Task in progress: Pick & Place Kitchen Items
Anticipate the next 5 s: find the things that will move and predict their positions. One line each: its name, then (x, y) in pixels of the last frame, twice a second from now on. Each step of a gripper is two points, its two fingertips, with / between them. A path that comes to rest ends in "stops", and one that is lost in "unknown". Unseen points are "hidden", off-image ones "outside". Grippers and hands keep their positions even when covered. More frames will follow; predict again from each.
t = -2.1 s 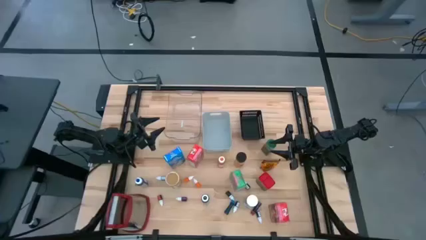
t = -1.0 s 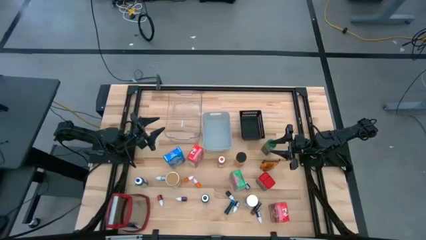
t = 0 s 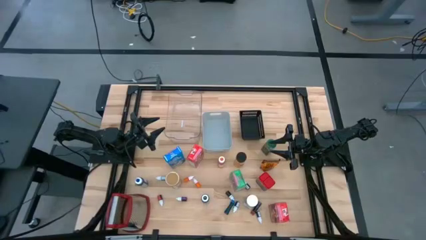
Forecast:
robot's left gripper: (160, 119)/(165, 128) (159, 118)/(165, 127) (159, 118)/(165, 128) (160, 118)/(165, 128) (160, 123)/(165, 134) (163, 137)/(162, 150) (163, 138)/(160, 151) (164, 126)/(164, 138) (176, 128)/(178, 140) (175, 142)/(178, 153) (171, 145)/(174, 156)
robot's right gripper: (270, 151)/(269, 143) (270, 151)/(269, 143) (270, 151)/(269, 143) (270, 151)/(269, 143) (270, 151)/(269, 143) (270, 151)/(269, 143) (279, 130)/(282, 121) (280, 130)/(281, 121) (261, 131)/(265, 119) (262, 131)/(265, 119) (245, 137)/(249, 123)

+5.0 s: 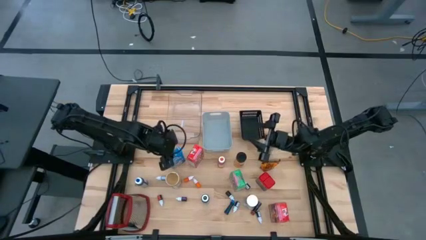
blue carton: (174, 157) (174, 157) (175, 157) (175, 155) (177, 147) (178, 128) (178, 104) (179, 101) (180, 103) (179, 102) (176, 100)
robot's left gripper: (171, 145)/(174, 156) (171, 148)/(175, 159) (172, 152)/(175, 162) (173, 153)/(174, 160) (177, 150)/(178, 153) (177, 124)/(178, 128) (177, 99)/(178, 103) (178, 99)/(179, 102) (179, 100)/(180, 103) (176, 94)/(178, 101) (172, 88)/(174, 98)

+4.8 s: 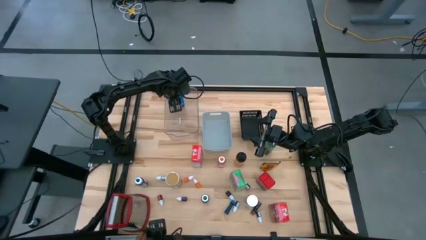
robot's left gripper: (175, 92)/(177, 101) (176, 88)/(176, 98) (184, 97)/(189, 107) (185, 118)/(192, 127) (191, 140)/(199, 148) (192, 145)/(201, 152) (193, 149)/(203, 154) (198, 148)/(208, 154) (192, 150)/(202, 155) (194, 150)/(204, 155) (192, 153)/(201, 158)
robot's right gripper: (242, 131)/(246, 119) (242, 131)/(246, 119) (241, 138)/(243, 125) (242, 148)/(242, 135) (242, 148)/(242, 134) (244, 139)/(246, 125) (246, 136)/(249, 122) stops

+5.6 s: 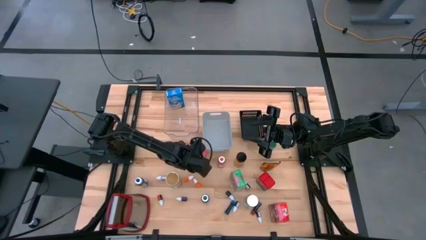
red carton: (201, 155) (200, 155) (198, 152) (188, 127) (178, 102) (181, 100) (182, 101) (180, 101) (175, 100) (171, 98) (170, 97)
clear plastic bin: (182, 113) (182, 113) (182, 113) (182, 113) (182, 113) (182, 112) (181, 110) (180, 108) (177, 106) stops
robot's left gripper: (196, 154)/(204, 161) (196, 154)/(202, 160) (195, 149)/(199, 154) (179, 113)/(183, 119) (176, 100)/(180, 106) (175, 96)/(177, 102) (180, 99)/(182, 104) (178, 98)/(180, 103) (171, 98)/(174, 104) (169, 98)/(172, 106) (165, 89)/(168, 98)

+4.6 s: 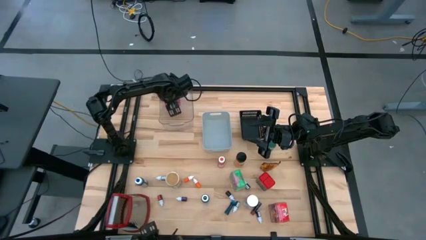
robot's left gripper: (167, 96)/(170, 104) (165, 88)/(168, 97) (164, 83)/(170, 92) (166, 90)/(172, 100) (184, 108)/(187, 119) (185, 109)/(187, 120) (185, 109)/(187, 120) (185, 109)/(187, 120) (185, 109)/(187, 120) (183, 104)/(186, 115) (182, 104)/(185, 115)
robot's right gripper: (246, 139)/(249, 125) (246, 139)/(249, 125) (247, 139)/(248, 125) (247, 141)/(244, 128) (238, 161)/(232, 148) (222, 181)/(219, 171) (237, 181)/(244, 176) (232, 174)/(239, 168) (225, 179)/(229, 174) (226, 178)/(233, 171) (233, 179)/(241, 173)

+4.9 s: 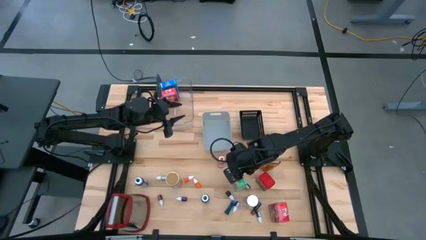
green carton: (238, 180) (238, 180) (238, 180) (238, 180) (238, 180) (238, 180) (239, 181) (239, 181) (233, 177) (220, 161) (212, 134)
robot's left gripper: (182, 105)/(185, 115) (182, 104)/(185, 115) (182, 104)/(185, 115) (182, 104)/(185, 115) (182, 105)/(185, 115) (182, 105)/(185, 115) (182, 105)/(185, 115) (182, 105)/(185, 115) (182, 106)/(186, 116) (186, 106)/(188, 117) (203, 122)/(203, 133)
robot's right gripper: (234, 177)/(243, 172) (232, 183)/(240, 176) (236, 179)/(245, 173) (234, 179)/(242, 172) (233, 180)/(240, 173) (235, 180)/(242, 173) (233, 181)/(241, 175) (235, 182)/(240, 176) (233, 180)/(236, 177) (221, 155)/(221, 149) (213, 134)/(213, 129)

